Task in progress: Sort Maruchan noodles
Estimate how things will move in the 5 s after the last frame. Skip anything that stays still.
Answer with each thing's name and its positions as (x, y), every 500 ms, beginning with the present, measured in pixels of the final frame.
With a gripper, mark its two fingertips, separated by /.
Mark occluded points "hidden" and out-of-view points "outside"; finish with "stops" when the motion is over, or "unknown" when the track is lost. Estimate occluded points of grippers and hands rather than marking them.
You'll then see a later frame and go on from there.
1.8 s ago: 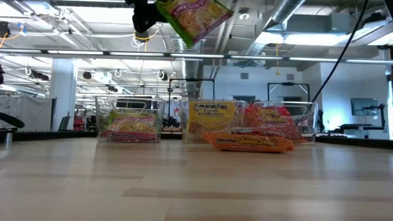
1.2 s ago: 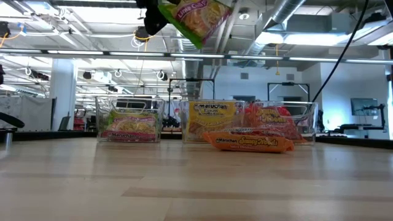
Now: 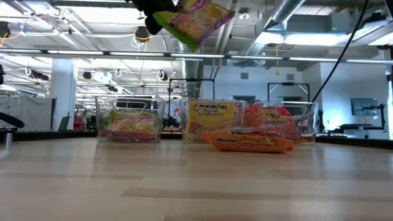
green lime chili shrimp noodle packet: (195, 21) (156, 50) (138, 76) (134, 93) (130, 111) (128, 118) (128, 118) (127, 118) (125, 118) stops
robot's left gripper: (179, 16)/(179, 16) (146, 38)/(146, 38) (130, 63)/(130, 63) (125, 84)/(125, 84) (124, 103)/(124, 103) (127, 105)/(126, 104) (134, 75)/(135, 71) (119, 84)/(117, 78) (103, 104)/(102, 102) (102, 98)/(102, 96) (113, 56)/(113, 51)
robot's right gripper: outside outside outside outside/(212, 2) outside/(214, 4) outside/(216, 6) (222, 2)/(221, 8) (227, 4)/(226, 11) (227, 4)/(226, 11) (228, 7)/(227, 14) (235, 5)/(236, 15)

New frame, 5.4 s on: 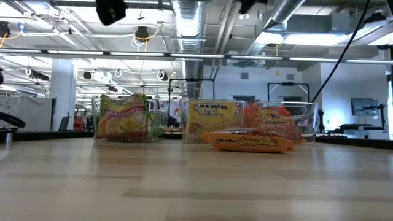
orange Saucy Noods packet: (249, 141) (249, 141) (249, 141) (249, 141) (249, 141) (248, 141) (246, 141) (232, 141) (238, 138) (254, 99) (261, 98)
robot's left gripper: (126, 9)/outside outside outside outside outside outside outside (123, 0)/outside (123, 1)/outside (123, 0)/outside (126, 3)/outside
robot's right gripper: outside/(242, 12) (301, 46)/(299, 55) (353, 67)/(354, 72) (328, 78)/(335, 90) (286, 97)/(293, 110) (256, 103)/(266, 115) (260, 131)/(270, 134) (259, 139)/(269, 142) (266, 137)/(267, 137) (263, 91)/(263, 91) (271, 52)/(271, 52)

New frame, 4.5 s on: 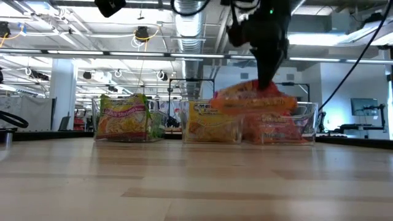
orange Saucy Noods packet: (254, 99) (261, 98) (269, 97) (277, 96) (279, 106) (282, 115) (282, 123) stops
robot's left gripper: (123, 0)/outside (126, 3)/outside (132, 10)/(129, 2) (136, 19)/(135, 13) (136, 24)/(136, 18) (136, 26)/(137, 20) (134, 26)/(135, 20) (136, 21)/(137, 12) (128, 15)/(130, 2) outside outside
robot's right gripper: (263, 91)/(263, 91) (271, 52)/(271, 52) (290, 60)/(290, 60) (285, 83)/(285, 83) (287, 97)/(287, 96) (287, 99)/(288, 97) (279, 77)/(281, 76) (269, 54)/(272, 56) (274, 52)/(280, 55) (271, 32)/(278, 44) (273, 11)/(281, 29)

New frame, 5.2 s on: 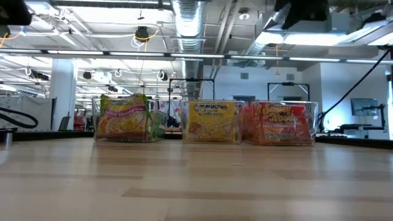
yellow creamy chicken ramen packet: hidden hidden hidden hidden hidden hidden (62, 114) (68, 115) (71, 117) (72, 118) (72, 121)
robot's left gripper: outside outside outside outside outside outside (81, 77)/(81, 77) (86, 73)/(86, 73) (88, 74)/(88, 74) stops
robot's right gripper: (274, 8)/(282, 27) (267, 26)/(276, 45) (254, 22)/(264, 46) (251, 16)/(260, 39) (251, 17)/(259, 38) (249, 21)/(257, 41) (238, 29)/(246, 48) (188, 37)/(194, 58) (146, 44)/(154, 65) (128, 40)/(136, 62) (127, 53)/(134, 74)

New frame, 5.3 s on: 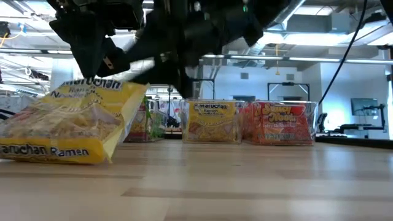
yellow creamy chicken ramen packet: (71, 123) (68, 139) (68, 140) (77, 139) (126, 122) (175, 105) (198, 69) (207, 68) (210, 85) (211, 104) (212, 114)
robot's left gripper: (91, 75)/(91, 75) (94, 76)/(94, 76) (94, 76)/(94, 76) (95, 76)/(95, 76) (107, 80)/(107, 80) (123, 86)/(123, 86) (132, 89)/(132, 89) (151, 89)/(151, 89) (155, 92)/(155, 92) stops
robot's right gripper: (120, 63)/(128, 83) (120, 86)/(130, 102) (126, 109)/(139, 125) (133, 130)/(143, 139) (150, 128)/(151, 128) (185, 79)/(185, 79) (208, 45)/(208, 45) (216, 43)/(216, 43) (215, 61)/(215, 61) (212, 86)/(212, 86) (225, 94)/(224, 94)

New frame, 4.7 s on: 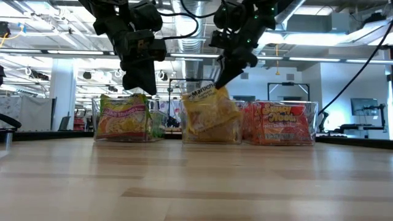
yellow creamy chicken ramen packet: (211, 110) (213, 117) (214, 123) stops
robot's left gripper: (154, 93)/(154, 93) (155, 92)/(155, 92) (161, 59)/(161, 59) (134, 16)/(134, 16) (104, 26)/(104, 26) (94, 62)/(94, 62) (100, 72)/(100, 72) (98, 79)/(98, 79) stops
robot's right gripper: (216, 87)/(215, 87) (226, 94)/(224, 95) (222, 71)/(223, 75) (204, 22)/(206, 29) outside outside outside outside outside/(305, 14) (328, 22)/(315, 36) (337, 41)/(320, 52)

